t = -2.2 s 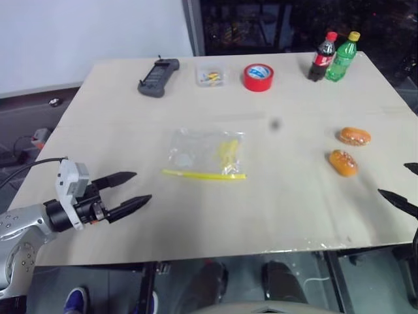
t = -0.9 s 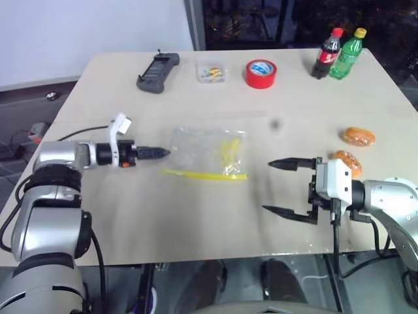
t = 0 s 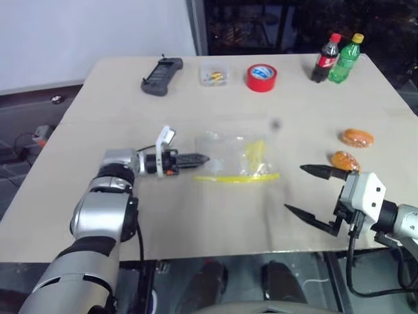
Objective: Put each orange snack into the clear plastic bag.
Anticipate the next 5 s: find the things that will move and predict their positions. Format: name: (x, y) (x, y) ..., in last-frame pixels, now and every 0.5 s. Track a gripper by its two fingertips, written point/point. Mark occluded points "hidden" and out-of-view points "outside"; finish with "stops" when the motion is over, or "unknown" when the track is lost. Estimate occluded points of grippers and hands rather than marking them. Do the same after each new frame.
clear plastic bag with yellow zipper: (235, 158) (239, 159) (241, 161) (243, 160) (241, 154) (237, 146) (235, 140) (245, 138) (243, 131) (237, 129) (240, 131)
left gripper: (206, 159)/(210, 158) (210, 165)/(213, 165) (216, 164)/(219, 163) (227, 160)/(230, 159) (228, 151)/(230, 151) (229, 141)/(231, 142) (228, 139)/(231, 141) (217, 144)/(224, 154) (224, 143)/(233, 161) (233, 145)/(238, 153) (223, 133)/(225, 135)
right gripper: (300, 167)/(284, 205) (325, 169)/(306, 204) (337, 163)/(318, 197) (334, 157)/(316, 191) (315, 156)/(298, 189) (289, 147)/(273, 178) (270, 131)/(263, 155) (276, 122)/(277, 132) (273, 111)/(273, 118) (264, 111)/(265, 117) (272, 126)/(268, 133)

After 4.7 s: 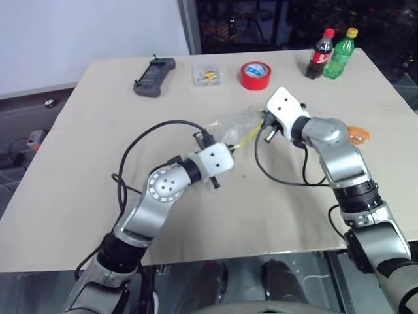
clear plastic bag with yellow zipper: (236, 129) (241, 132) (238, 132) (236, 132) (235, 132) (237, 130) (237, 129) (237, 129) (238, 131) (230, 137) (230, 134)
orange wrapped snack: hidden hidden hidden (341, 161) (341, 161) (341, 161) (340, 161) (337, 159) (270, 142) (237, 139) (236, 136)
left gripper: (234, 146)/(236, 148) (219, 128)/(221, 131) (219, 130)/(220, 133) (220, 133)/(221, 136) (221, 136)/(223, 139) (218, 136)/(219, 138) (218, 135)/(220, 137) (219, 135)/(220, 137) (220, 138)/(222, 140) (222, 148)/(224, 150) (219, 143)/(220, 145)
right gripper: (263, 112)/(263, 118) (273, 130)/(266, 138) (260, 126)/(248, 134) (250, 125)/(239, 132) (257, 123)/(253, 133) (275, 121)/(265, 145) (333, 132)/(310, 154) (338, 150)/(324, 160) (275, 138)/(262, 147) (244, 129)/(234, 145) (312, 127)/(295, 140)

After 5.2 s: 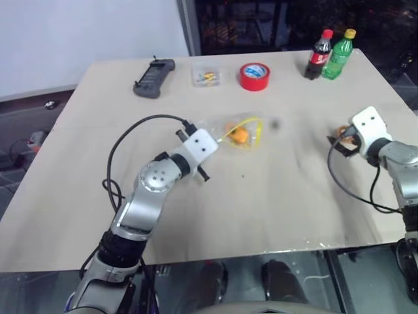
clear plastic bag with yellow zipper: (231, 132) (231, 132) (230, 134) (229, 141) (223, 141) (217, 134) (215, 123) (213, 112) (206, 107) (207, 109) (210, 111)
orange wrapped snack: (237, 134) (237, 134) (235, 135) (231, 141) (224, 144) (216, 140) (211, 133) (205, 125) (197, 122) (198, 123) (208, 126)
orange wrapped snack: (353, 135) (353, 133) (280, 138) (239, 142) (227, 141) (217, 136) (212, 127) (208, 118) (200, 114) (199, 116) (207, 118)
left gripper: (217, 140)/(218, 142) (216, 140)/(217, 142) (216, 141)/(218, 143) (217, 147)/(219, 149) (206, 145)/(208, 148) (194, 131)/(197, 134) (192, 110)/(195, 112) (190, 88)/(192, 90) (189, 82)/(191, 84) (189, 86)/(192, 88) (188, 88)/(191, 91)
right gripper: (348, 127)/(327, 137) (349, 128)/(341, 135) (283, 131)/(272, 140) (240, 131)/(230, 144) (242, 128)/(233, 147) (263, 125)/(255, 143) (271, 111)/(265, 123) (278, 97)/(274, 102) (261, 113)/(255, 124) (240, 124)/(230, 137) (239, 117)/(233, 123)

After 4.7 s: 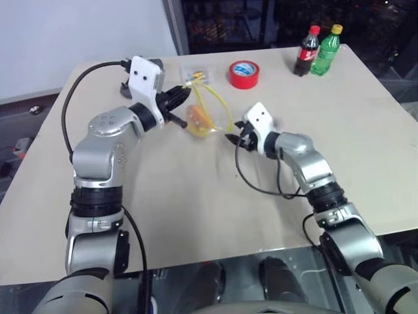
clear plastic bag with yellow zipper: (207, 110) (212, 111) (222, 123) (232, 134) (238, 141) (237, 140) (236, 140) (234, 137) (226, 134) (240, 116) (250, 111)
orange wrapped snack: (199, 124) (214, 128) (228, 134) (243, 141) (251, 145) (249, 145) (247, 145) (241, 143) (230, 143) (238, 128) (245, 126)
orange wrapped snack: (200, 117) (212, 118) (228, 127) (243, 136) (252, 141) (250, 140) (248, 139) (240, 139) (229, 139) (238, 120) (245, 117)
left gripper: (189, 87)/(191, 89) (188, 89)/(191, 92) (200, 111)/(202, 114) (212, 132)/(213, 137) (220, 145)/(221, 150) (218, 142)/(219, 147) (216, 139)/(217, 145) (212, 133)/(214, 137) (215, 129)/(217, 133) (230, 91)/(233, 95) (240, 74)/(243, 78)
right gripper: (234, 123)/(225, 135) (242, 113)/(238, 116) (237, 126)/(233, 134) (232, 139)/(228, 153) (225, 145)/(223, 158) (238, 143)/(236, 153) (250, 141)/(250, 147) (293, 133)/(285, 147) (324, 124)/(306, 148) (331, 121)/(309, 148) (300, 120)/(280, 141)

